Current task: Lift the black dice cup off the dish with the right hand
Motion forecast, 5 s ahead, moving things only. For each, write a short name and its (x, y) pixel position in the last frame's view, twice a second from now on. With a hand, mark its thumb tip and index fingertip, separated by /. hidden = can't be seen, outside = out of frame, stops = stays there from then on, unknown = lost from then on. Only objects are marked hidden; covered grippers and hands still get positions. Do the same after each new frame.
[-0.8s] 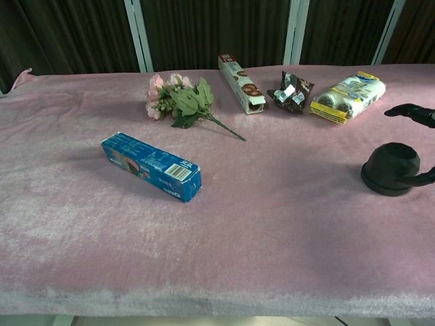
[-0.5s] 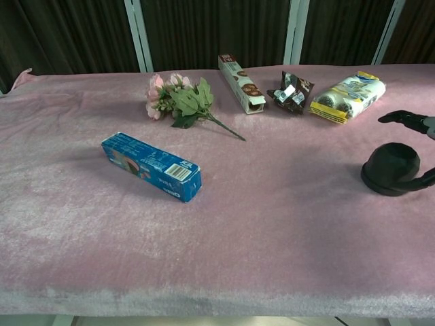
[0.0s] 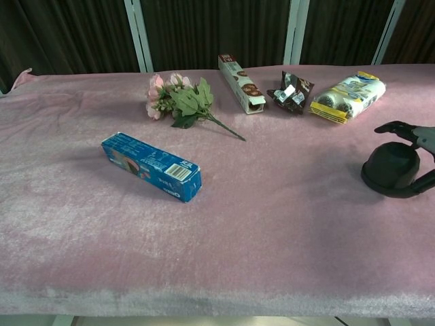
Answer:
black dice cup: (391, 166) (391, 163) (398, 131) (413, 132) (423, 126) (415, 103) (406, 109) (391, 151) (388, 159) (388, 158) (387, 153)
black round dish: (387, 179) (386, 176) (391, 144) (407, 146) (417, 141) (408, 119) (399, 124) (385, 164) (383, 170) stops
right robot hand: (385, 192)/(374, 130) (381, 189)/(378, 144) (385, 158)/(389, 114) (401, 160)/(405, 114) (411, 155)/(417, 107) (400, 133)/(408, 85) (392, 138)/(398, 92) (383, 176)/(381, 130) (389, 175)/(380, 123) (391, 169)/(383, 121) (391, 160)/(388, 129)

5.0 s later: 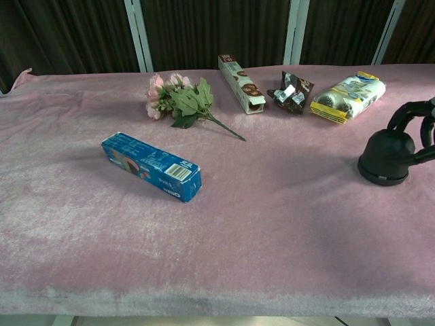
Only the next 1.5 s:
black dice cup: (387, 153) (414, 140) (432, 162) (434, 172)
right robot hand: (391, 160)/(388, 129) (423, 147)/(420, 115) outside outside

